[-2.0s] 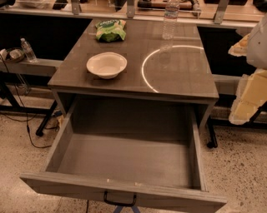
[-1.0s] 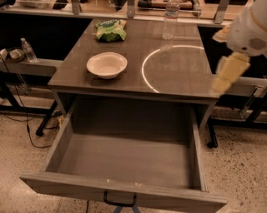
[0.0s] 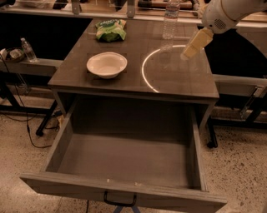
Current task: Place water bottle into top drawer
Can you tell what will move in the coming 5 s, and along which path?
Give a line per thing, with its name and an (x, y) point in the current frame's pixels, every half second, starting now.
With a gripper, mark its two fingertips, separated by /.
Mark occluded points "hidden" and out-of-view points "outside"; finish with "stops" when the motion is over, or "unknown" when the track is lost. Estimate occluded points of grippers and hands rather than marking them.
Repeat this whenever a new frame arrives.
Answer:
robot gripper: (183, 58)/(198, 13) (181, 57)/(198, 14) (176, 50)/(198, 15) (172, 41)/(198, 16) (171, 35)/(197, 15) (166, 33)/(193, 15) (161, 32)/(189, 15) (158, 29)/(186, 17) (154, 27)/(184, 18) (155, 25)/(181, 19) (161, 23)/(174, 20)

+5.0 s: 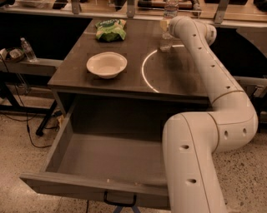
clear plastic water bottle: (170, 17) (173, 13) (177, 11) (181, 8) (185, 8) (187, 9) (202, 13) (234, 20) (248, 31) (253, 44) (257, 56)
robot gripper: (161, 23)/(174, 20) (165, 19)/(178, 16) (169, 15)/(182, 13) (174, 13)/(186, 10) (176, 14)/(188, 10) (178, 16)/(189, 11) (191, 19)/(202, 13) (220, 29)/(229, 20) (233, 41)/(242, 31) (238, 55)/(246, 43) (243, 68)/(251, 56)

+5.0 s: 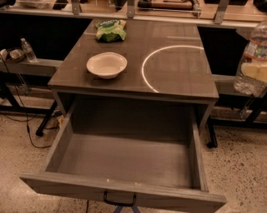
clear plastic water bottle: (257, 56) (262, 80) (258, 85) (236, 104) (203, 124) (195, 125) (171, 128) (155, 131) (143, 136) (136, 138) (132, 139)
robot gripper: (243, 68)/(251, 56) (249, 91)/(256, 79) (246, 97)/(254, 84) (223, 117)/(233, 104) (192, 138)/(202, 125) (184, 139)/(193, 126) (161, 141)/(169, 129) (145, 144)/(153, 130) (134, 148)/(141, 134) (128, 151)/(134, 137) (126, 152)/(130, 137)

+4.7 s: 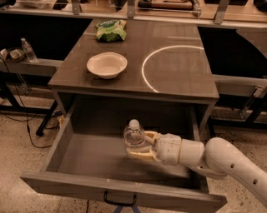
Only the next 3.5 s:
clear plastic water bottle: (134, 139) (131, 140) (128, 141) (124, 144) (116, 148) (106, 152) (95, 156) (99, 155)
robot gripper: (127, 151)/(132, 137) (125, 153)/(129, 138) (124, 154)/(127, 138) (122, 161)/(128, 136) (130, 162)/(141, 128) (144, 159)/(159, 117) (158, 156)/(177, 106) (177, 143)/(204, 92)

